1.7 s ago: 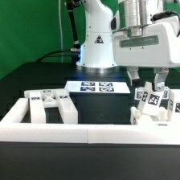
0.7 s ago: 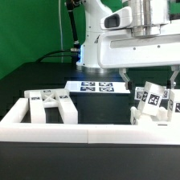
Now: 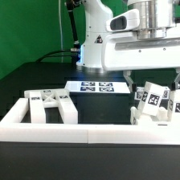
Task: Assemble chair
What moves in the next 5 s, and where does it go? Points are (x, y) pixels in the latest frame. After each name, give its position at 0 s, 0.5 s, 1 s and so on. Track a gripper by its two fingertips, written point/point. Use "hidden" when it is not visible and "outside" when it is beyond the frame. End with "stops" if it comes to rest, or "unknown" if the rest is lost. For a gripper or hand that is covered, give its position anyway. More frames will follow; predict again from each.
white tagged chair leg: (150, 101) (148, 102) (146, 102) (145, 103) (146, 104) stops
gripper: (137, 91)/(170, 90) (130, 92)/(163, 91) (139, 91)/(154, 91) (140, 92)/(154, 92) (146, 93)/(155, 94) (148, 93)/(155, 95) (138, 94)/(161, 96) (132, 95)/(164, 95) (131, 95)/(164, 94) (134, 94)/(161, 93) (140, 94)/(155, 94)

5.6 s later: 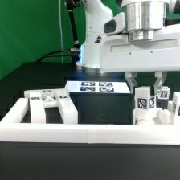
gripper: (139, 95)/(153, 95) (142, 94)/(152, 96) (137, 94)/(159, 96) (131, 95)/(163, 95) (130, 95)/(163, 95) (133, 95)/(154, 95) (137, 95)/(152, 95) (140, 95)/(154, 96) (142, 95)/(151, 97) (137, 95)/(157, 98) (133, 96)/(165, 97)

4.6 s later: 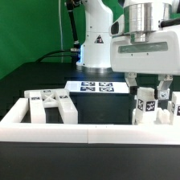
white tagged chair leg: (147, 107) (147, 107) (147, 107) (146, 107) (146, 107) (145, 107) (145, 107) (144, 107) (144, 107) (144, 107) (142, 107)
gripper: (136, 95)/(159, 98) (133, 96)/(166, 97) (131, 96)/(165, 96) (136, 96)/(157, 96) (140, 97)/(155, 97) (140, 97)/(154, 98) (140, 96)/(149, 97) (134, 95)/(156, 97) (128, 95)/(161, 97) (124, 96)/(158, 96) (131, 96)/(151, 96)

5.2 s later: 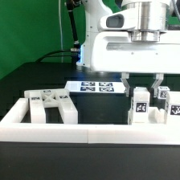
white tagged chair leg: (140, 108) (142, 108) (145, 109) (146, 109) stops
white tagged chair leg: (174, 109) (177, 109) (178, 109) stops
white chair seat: (154, 121) (157, 121) stops
gripper: (133, 96)/(149, 96) (134, 96)/(150, 97) (141, 97)/(152, 98) (143, 97)/(150, 99) (133, 95)/(160, 98) (130, 96)/(164, 98) (131, 96)/(164, 97) (139, 97)/(154, 97) (139, 97)/(154, 98) (142, 97)/(154, 99) (144, 97)/(154, 99)

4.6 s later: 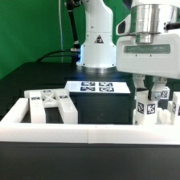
white tagged chair leg: (178, 109) (178, 109) (178, 109) (178, 109) (178, 109) (178, 109) (178, 108) (177, 106) (178, 107) (178, 109) (178, 109)
gripper: (143, 97)/(153, 99) (142, 96)/(156, 100) (135, 95)/(166, 99) (130, 96)/(164, 99) (128, 96)/(161, 99) (137, 97)/(153, 98) (138, 97)/(152, 99) (141, 96)/(148, 98) (135, 94)/(152, 99) (130, 93)/(161, 97) (128, 93)/(162, 96)

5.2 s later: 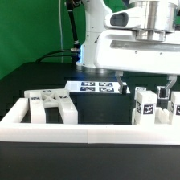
white tagged chair leg: (146, 109) (141, 108) (138, 107) (138, 105) (138, 105) (138, 105) (138, 105) (138, 105) (137, 105) (134, 100) (129, 91)
white tagged chair leg: (178, 109) (175, 110) (172, 110) (172, 109) (172, 109) (172, 109) (172, 109) (172, 109) (171, 108) (168, 102) (163, 91)
white chair seat: (158, 121) (156, 120) (154, 118) (154, 120) (154, 120) (154, 120) (154, 120) (154, 120) (154, 119) (151, 114) (146, 105)
gripper: (127, 94)/(161, 97) (135, 95)/(151, 96) (132, 94)/(147, 96) (126, 90)/(150, 94) (123, 79)/(155, 82) (123, 80)/(155, 82) (122, 92)/(152, 95) (122, 103)/(151, 108) (122, 110)/(150, 116) (130, 112)/(142, 114) (125, 108)/(137, 110)

